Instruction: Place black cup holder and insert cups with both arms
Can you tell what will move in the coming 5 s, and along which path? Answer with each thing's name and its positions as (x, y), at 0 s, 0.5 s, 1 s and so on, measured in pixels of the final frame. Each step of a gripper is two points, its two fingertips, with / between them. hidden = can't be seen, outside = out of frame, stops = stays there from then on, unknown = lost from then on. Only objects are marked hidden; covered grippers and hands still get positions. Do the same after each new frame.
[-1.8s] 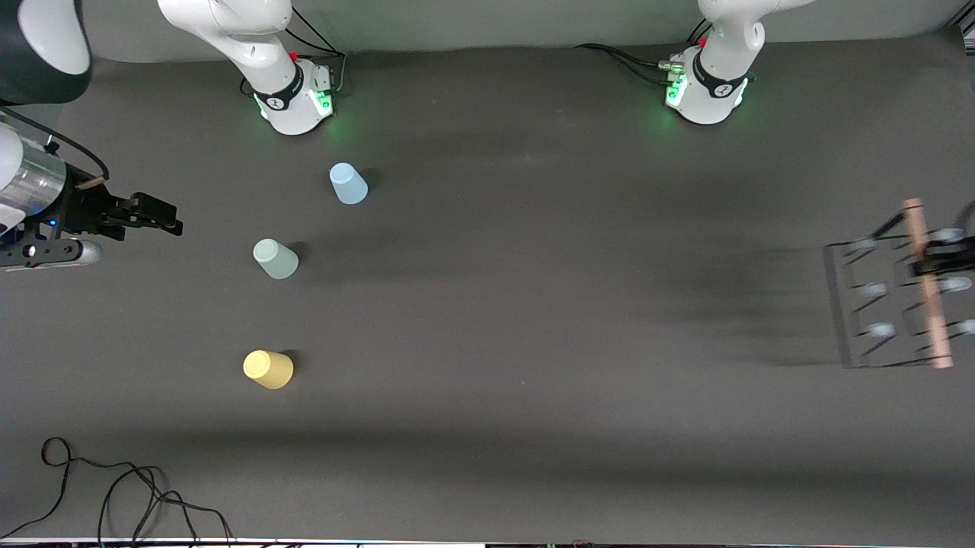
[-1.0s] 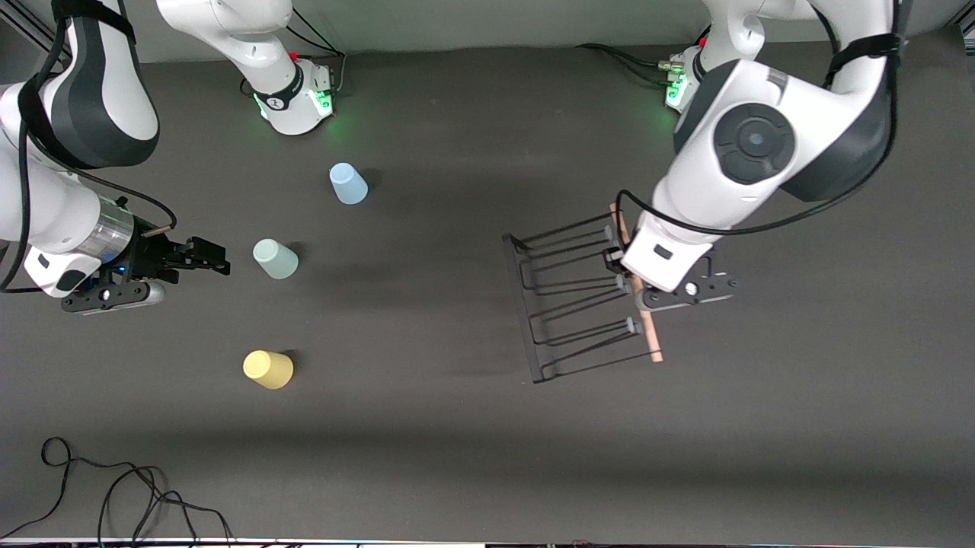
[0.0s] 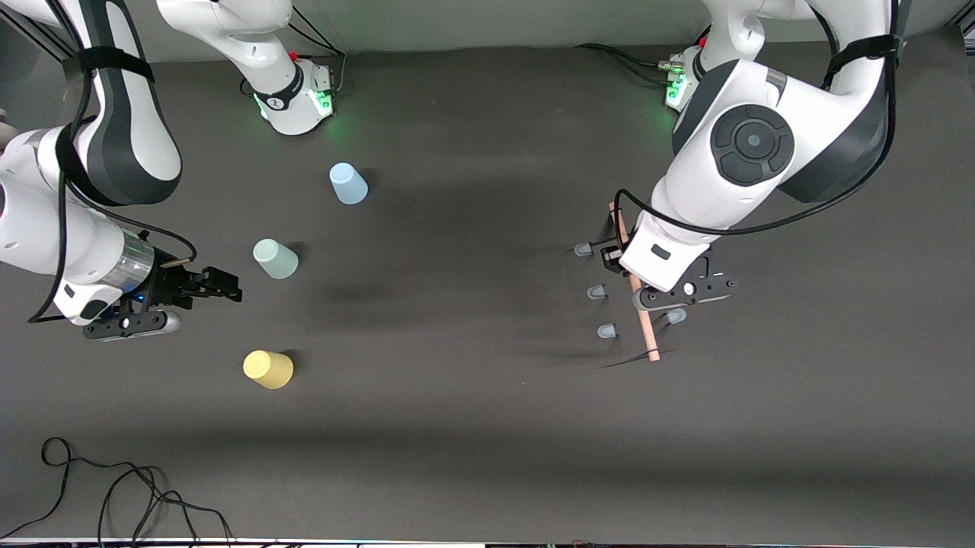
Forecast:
black wire cup holder with wooden handle: (640, 289) (646, 288) (652, 288) (574, 278) (495, 268) (465, 265) (451, 260) stops
pale green cup: (276, 259) (276, 259) (276, 259) (276, 259) (276, 259) (276, 259) (276, 259) (276, 259) (290, 256) (324, 249) (358, 242)
robot's left gripper: (626, 271)/(635, 269) (627, 271)/(636, 270) (625, 270)/(634, 269) (551, 246)/(560, 245) (487, 232)/(495, 231) (455, 234)/(463, 233) (440, 233)/(448, 232) (425, 235)/(455, 234) (486, 228)/(539, 229) (698, 224)/(753, 229) (810, 216)/(868, 219)
robot's right gripper: (192, 303)/(238, 297) (203, 307)/(247, 301) (207, 307)/(251, 301) (244, 288)/(284, 283) (244, 271)/(283, 265) (244, 261)/(282, 255) (249, 257)/(284, 252) (254, 257)/(279, 254) (254, 256)/(279, 252) (234, 255)/(261, 251) (334, 236)/(364, 236)

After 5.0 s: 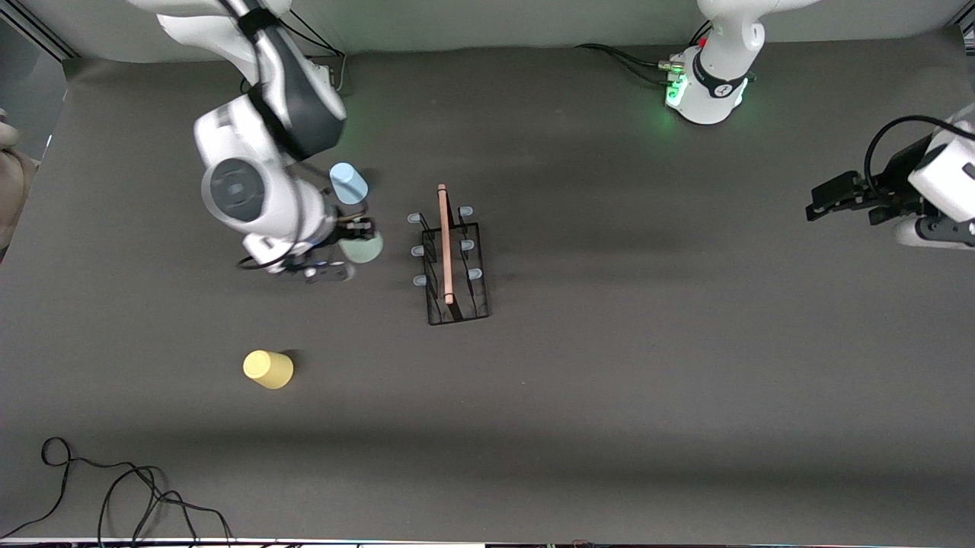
pale green cup: (360, 242) (405, 221) (416, 227) stops
yellow cup: (268, 368) (268, 368) (268, 368) (268, 368) (268, 368) (268, 368) (266, 368) (289, 358) (335, 336) (406, 293) (414, 278)
robot's left gripper: (810, 215)/(869, 218) (827, 208)/(888, 211) (837, 208)/(902, 211) (841, 208)/(909, 211) (839, 208)/(908, 211) (843, 206)/(912, 210) (840, 203)/(909, 207) stops
robot's right gripper: (337, 235)/(366, 234) (388, 207)/(417, 207) (392, 215)/(422, 215) (354, 240)/(392, 240) (254, 308)/(296, 302) (226, 358)/(266, 351) (234, 369)/(271, 363) (243, 366)/(272, 361) (318, 331)/(349, 329) (375, 283)/(407, 282) (396, 263)/(428, 261)

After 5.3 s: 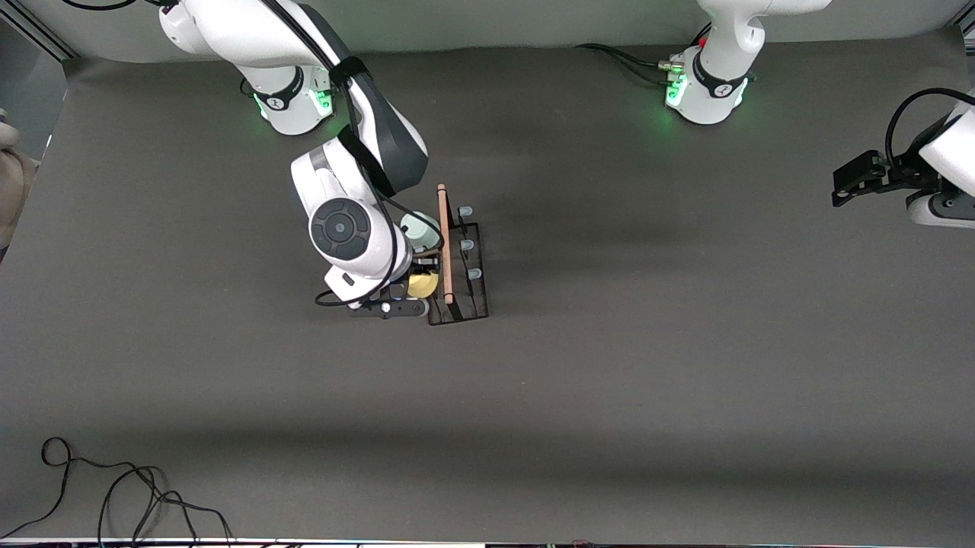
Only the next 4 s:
robot's right gripper: (395, 270)/(426, 270) (385, 278)/(426, 278) (353, 279)/(401, 281) (241, 247)/(292, 254) (126, 204)/(182, 207) (87, 201)/(141, 206) (100, 203)/(156, 206) stops

